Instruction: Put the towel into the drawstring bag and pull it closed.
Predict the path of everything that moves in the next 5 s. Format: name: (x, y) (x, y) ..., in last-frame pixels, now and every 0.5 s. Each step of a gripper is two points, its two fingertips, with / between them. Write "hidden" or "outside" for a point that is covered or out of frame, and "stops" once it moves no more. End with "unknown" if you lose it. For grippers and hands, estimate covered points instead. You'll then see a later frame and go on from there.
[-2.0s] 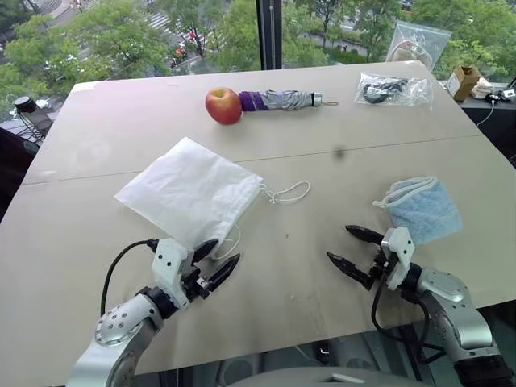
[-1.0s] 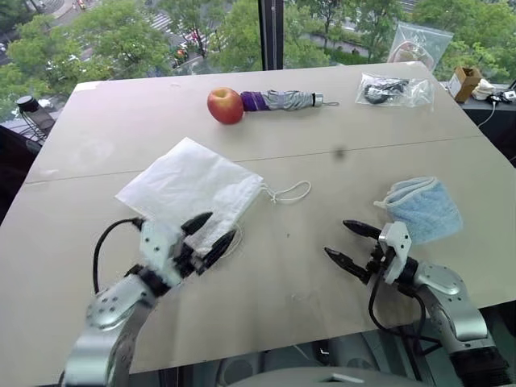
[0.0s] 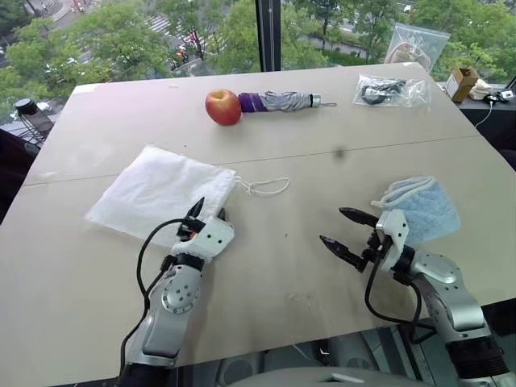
white drawstring bag: (161, 198) (142, 210) (142, 210) (141, 205) (144, 195) (148, 184) (198, 152) (223, 177) (220, 184) (217, 166) (224, 163)
left gripper: (204, 197)/(223, 208) (204, 198)/(207, 200) (219, 204)/(229, 209) (165, 200)/(202, 210) (173, 196)/(196, 201) (181, 191)/(189, 193) (206, 168)/(211, 170) (231, 200)/(237, 202) (231, 223)/(236, 226) (223, 170)/(227, 173) (232, 167)/(236, 170)
right gripper: (319, 235)/(339, 209) (319, 233)/(339, 206) (318, 230)/(337, 202) (317, 229)/(337, 201) (316, 228)/(336, 201) (315, 227)/(335, 200) (314, 223)/(334, 195) (314, 221)/(335, 194) (314, 221)/(335, 194) (319, 218)/(340, 191) (381, 202)/(408, 179)

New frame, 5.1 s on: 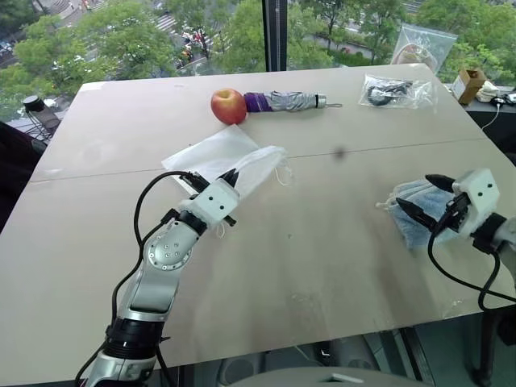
white drawstring bag: (226, 164) (225, 167) (226, 168) (222, 163) (226, 159) (229, 160) (210, 148) (212, 145) (222, 156) (219, 165) (219, 166)
light blue towel: (426, 212) (419, 207) (415, 204) (391, 201) (319, 190) (289, 199) (270, 191) (264, 186) (263, 193) (258, 198) (258, 195)
left gripper: (235, 168)/(239, 172) (238, 178)/(241, 181) (234, 181)/(237, 184) (227, 171)/(230, 175) (232, 164)/(235, 167) (243, 167)/(247, 170) (260, 181)/(265, 184) (262, 187)/(267, 190) (250, 182)/(254, 185) (240, 177)/(245, 180) (244, 181)/(249, 184)
right gripper: (396, 198)/(425, 176) (412, 212)/(434, 199) (417, 208)/(423, 201) (398, 202)/(402, 197) (328, 177)/(328, 174) (292, 183)/(294, 179) (267, 178)/(270, 173) (260, 165)/(263, 161) (266, 179)/(272, 172) (269, 203)/(279, 189) (256, 212)/(270, 187)

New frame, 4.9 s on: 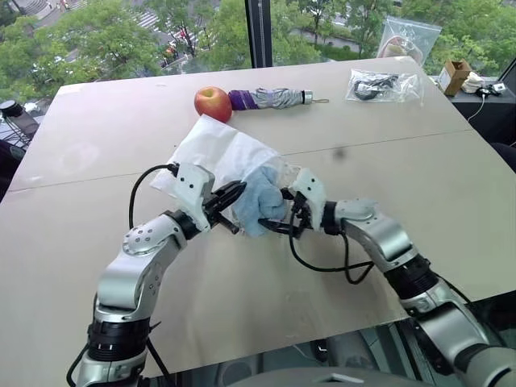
white drawstring bag: (220, 164) (217, 177) (234, 152) (247, 128) (260, 134) (266, 146) (258, 145) (256, 143) (257, 147) (258, 148) (265, 156)
light blue towel: (259, 198) (255, 186) (252, 167) (253, 152) (263, 154) (265, 158) (259, 158) stops
left gripper: (241, 181)/(246, 183) (254, 183)/(259, 186) (256, 174)/(261, 177) (238, 150)/(243, 154) (246, 141)/(252, 147) (258, 134)/(264, 137) (255, 121)/(263, 123) (247, 125)/(254, 127) (244, 129)/(251, 130) (238, 118)/(244, 119) (237, 122)/(244, 123)
right gripper: (258, 221)/(274, 191) (248, 177)/(253, 172) (253, 166)/(257, 162) (250, 165)/(255, 161) (274, 164)/(279, 157) (286, 155)/(289, 147) (262, 155)/(267, 150) (258, 159)/(264, 153) (256, 157)/(266, 151) (253, 172)/(277, 161) (277, 113)/(297, 108)

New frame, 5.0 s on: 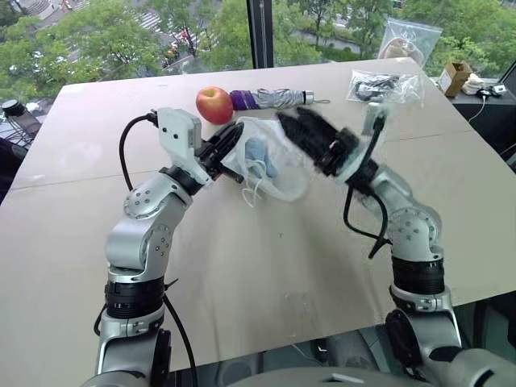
left gripper: (237, 122)/(244, 123) (242, 127)/(248, 130) (243, 128)/(249, 131) (245, 129)/(252, 131) (246, 131)/(252, 133) (245, 131)/(252, 133) stops
right gripper: (277, 113)/(297, 108) (292, 179)/(315, 149) (287, 184)/(305, 146) (298, 131)/(332, 89) (333, 141)/(370, 120) (305, 181)/(329, 156) (300, 166)/(317, 152) (307, 163)/(311, 158) (308, 167)/(318, 158) (305, 166)/(316, 154) (305, 161)/(309, 154)

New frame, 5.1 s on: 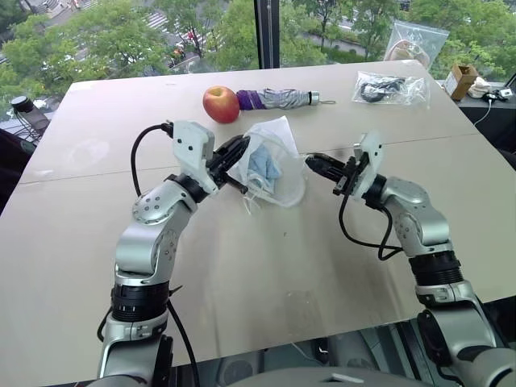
white drawstring bag: (268, 160) (265, 162) (262, 164) (260, 164) (260, 164) (259, 160) (256, 141) (223, 150) (87, 194) (142, 188) (196, 182)
light blue towel: (260, 164) (257, 170) (253, 175) (252, 175) (252, 175) (251, 170) (248, 146) (210, 152) (69, 198) (130, 191) (192, 183)
left gripper: (244, 135)/(250, 136) (226, 159)/(239, 167) (212, 186)/(231, 201) (227, 199)/(243, 218) (231, 210)/(244, 227) (230, 204)/(234, 207) (155, 167)/(159, 168) (104, 167)/(108, 167) (67, 160)/(71, 160) (109, 143)/(113, 142) (150, 125)/(156, 125)
right gripper: (306, 160)/(308, 155) (309, 158)/(312, 153) (311, 158)/(314, 152) (311, 158)/(314, 152) (312, 158)/(314, 152) (325, 150)/(327, 146) (376, 129)/(379, 127) (409, 146)/(412, 144) (455, 127)/(460, 127) (391, 146)/(400, 140) (327, 165)/(340, 152)

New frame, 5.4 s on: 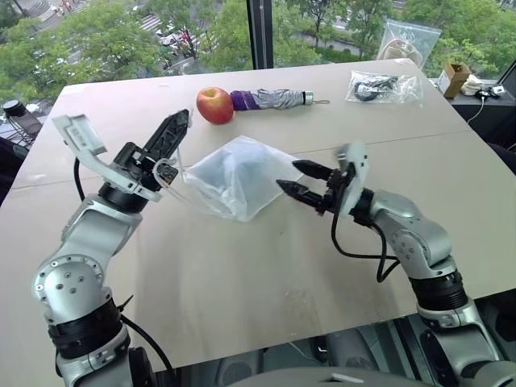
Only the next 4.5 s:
white drawstring bag: (239, 177) (244, 175) (244, 175) (251, 179) (263, 191) (259, 192) (256, 193) (260, 192) (255, 182) (253, 185)
light blue towel: (241, 177) (243, 177) (243, 177) (244, 180) (251, 189) (249, 188) (248, 187) (253, 186) (247, 185) (245, 188)
left gripper: (184, 110)/(189, 111) (193, 111)/(198, 113) (190, 113)/(195, 115) (192, 133)/(196, 134) (190, 152)/(194, 154) (186, 159)/(190, 160) (181, 165)/(185, 166) (189, 185)/(193, 186) (228, 204)/(231, 206) (251, 201)/(254, 203)
right gripper: (276, 181)/(292, 163) (210, 207)/(223, 178) (189, 200)/(198, 190) (221, 173)/(224, 169) (288, 148)/(290, 144) (311, 180)/(318, 168) (333, 213)/(346, 193) (289, 231)/(303, 204) (293, 177)/(314, 153) (302, 202)/(319, 179)

